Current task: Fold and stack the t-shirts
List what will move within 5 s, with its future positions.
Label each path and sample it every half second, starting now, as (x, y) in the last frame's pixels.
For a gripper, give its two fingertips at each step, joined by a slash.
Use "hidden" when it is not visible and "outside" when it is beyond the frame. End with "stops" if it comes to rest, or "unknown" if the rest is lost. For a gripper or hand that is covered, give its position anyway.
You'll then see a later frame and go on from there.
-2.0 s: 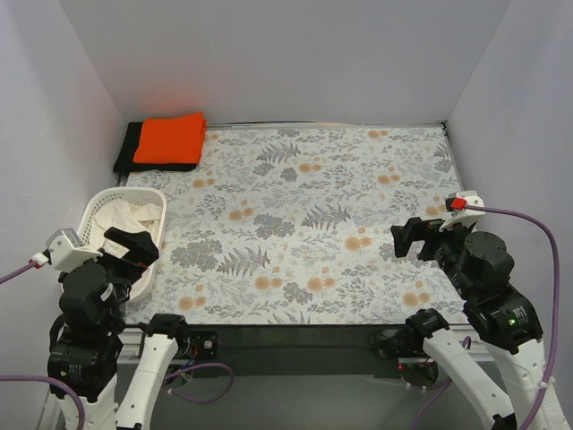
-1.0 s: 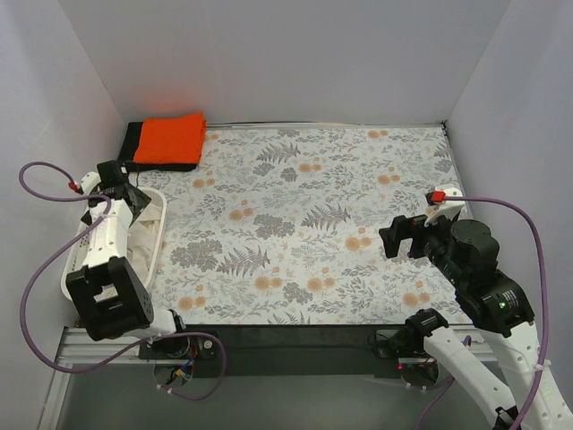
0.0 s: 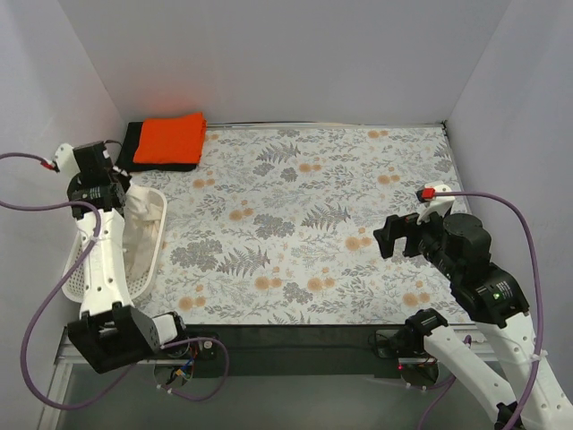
cream t-shirt: (127, 231) (208, 148) (345, 161) (302, 190) (293, 195) (292, 194) (299, 196) (316, 201) (333, 207) (344, 203) (320, 219)
robot's left gripper: (117, 187)/(120, 183) (224, 81)/(226, 78) (353, 103)/(356, 102) (254, 178)/(259, 175) (222, 214)/(247, 206) (263, 233)/(288, 234) (288, 237)/(309, 243) (290, 241)/(293, 242) (253, 231)/(257, 232) (226, 231)/(230, 230) (220, 249)/(248, 241)
robot's right gripper: (374, 230)/(408, 220) (369, 234)/(402, 221) (386, 220)/(423, 212) (380, 214)/(418, 210) (357, 216)/(388, 214) (354, 197)/(375, 198) (347, 199)/(363, 200) (354, 203)/(357, 203) (429, 169)/(429, 169) (446, 128)/(446, 128) (399, 174)/(417, 180)

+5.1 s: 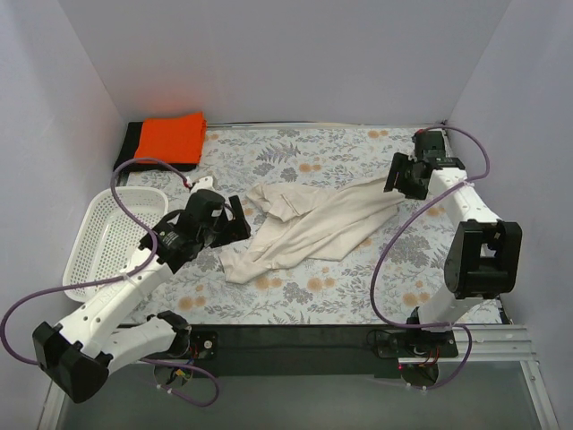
cream t-shirt: (313, 224) (313, 224) (313, 224) (314, 218) (315, 208) (315, 201) (315, 201) (316, 202) (317, 205) (318, 210) (318, 211)
robot's left gripper: (220, 235)/(249, 227) (247, 222)/(272, 219) (261, 221)/(279, 220) (251, 210)/(254, 209) (230, 201)/(252, 192) (238, 236)/(262, 229) (227, 249)/(248, 241) (225, 253)/(247, 245) (228, 256)/(248, 249) (240, 262)/(259, 255) (259, 274)/(278, 265)
robot's right gripper: (387, 190)/(404, 195) (363, 238)/(377, 242) (357, 234)/(370, 239) (382, 233)/(382, 234) (401, 200)/(416, 204) (315, 216)/(328, 213) (275, 228)/(284, 223) (286, 227)/(287, 226) (307, 235)/(307, 235) (332, 262)/(332, 262) (328, 267)/(328, 267)

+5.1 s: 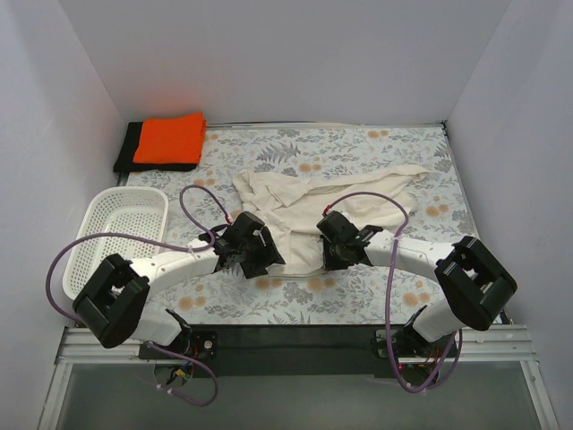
robot's left gripper: (267, 272)/(284, 262) (269, 273)/(285, 263) (275, 272)/(289, 265) (272, 276)/(281, 271) (272, 273)/(290, 263) (274, 268)/(291, 260) (276, 278)/(282, 276) (272, 275)/(285, 269) (277, 270)/(290, 264) (272, 268)/(275, 267) (260, 243)/(263, 242)
robot's right gripper: (327, 267)/(327, 267) (327, 267)/(328, 267) (326, 267)/(327, 266) (326, 266)/(326, 266) (326, 266)/(326, 266) (326, 266)/(326, 266) (326, 266)/(326, 266) (326, 266)/(326, 266) (325, 266)/(326, 266) (324, 262)/(335, 261) (379, 230)/(395, 236)

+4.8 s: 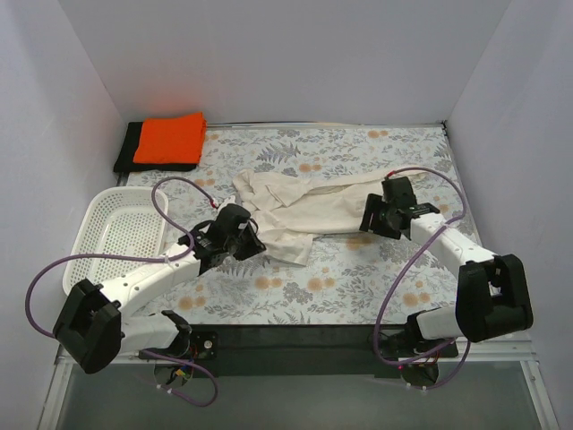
cream t-shirt: (318, 206) (322, 205) (313, 193) (304, 204) (308, 204) (309, 204) (317, 206) (323, 211) stops
robot's left gripper: (263, 248)/(266, 247) (255, 234)/(258, 233) (230, 203)/(233, 202) (217, 215)/(220, 214) (218, 211)/(222, 210) (222, 211)/(226, 210) (221, 212)/(224, 211) (234, 225)/(238, 225) stops
robot's right gripper: (362, 228)/(379, 233) (384, 229)/(400, 235) (395, 206)/(395, 206) (365, 207)/(378, 207) (384, 221)/(395, 225) (377, 212)/(383, 214) (407, 206)/(407, 206) (410, 223)/(424, 227) (404, 250)/(419, 258) (406, 241)/(418, 249) (412, 246)/(414, 248)

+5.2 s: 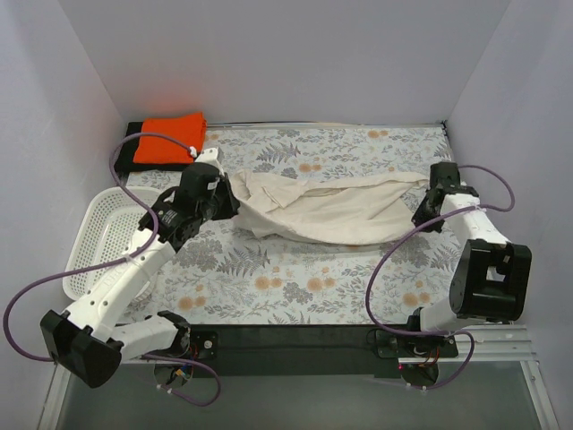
cream t-shirt: (327, 209) (325, 222) (324, 236) (322, 250) (324, 217) (326, 215) (326, 216) (326, 219) (326, 222) stops
robot's left gripper: (236, 203)/(240, 202) (212, 116)/(216, 115) (110, 113)/(115, 113) (199, 101)/(204, 101) (236, 143)/(239, 143) (242, 138)/(245, 138) (246, 153)/(249, 151) (248, 150)/(250, 147) (250, 188)/(251, 185) (245, 203)/(252, 194) (230, 170)/(248, 155)
robot's right gripper: (420, 229)/(420, 229) (478, 132)/(478, 132) (539, 142)/(540, 142) (468, 121)/(469, 121) (434, 172)/(434, 172) (433, 153)/(434, 153) (437, 157)/(437, 157) (440, 157)/(441, 157) (441, 172)/(441, 172) (434, 191)/(441, 193) (430, 160)/(443, 164)

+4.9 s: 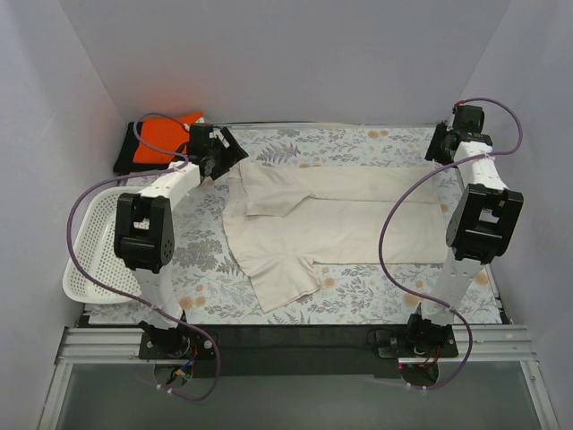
robot's left gripper: (230, 169)/(248, 156) (236, 168)/(249, 161) (239, 168)/(250, 162) (242, 167)/(246, 165) (232, 171)/(234, 170) (231, 174)/(236, 170) (223, 167)/(239, 156) (236, 212)/(257, 201) (227, 222)/(250, 211) (225, 223)/(248, 213) (224, 226)/(248, 216)
robot's right gripper: (429, 159)/(442, 163) (422, 174)/(431, 177) (425, 173)/(434, 176) (426, 174)/(430, 175) (431, 172)/(431, 172) (428, 171)/(433, 173) (432, 161)/(444, 165) (324, 190)/(337, 193) (291, 197)/(303, 201) (280, 196)/(290, 200) (277, 184)/(285, 185)

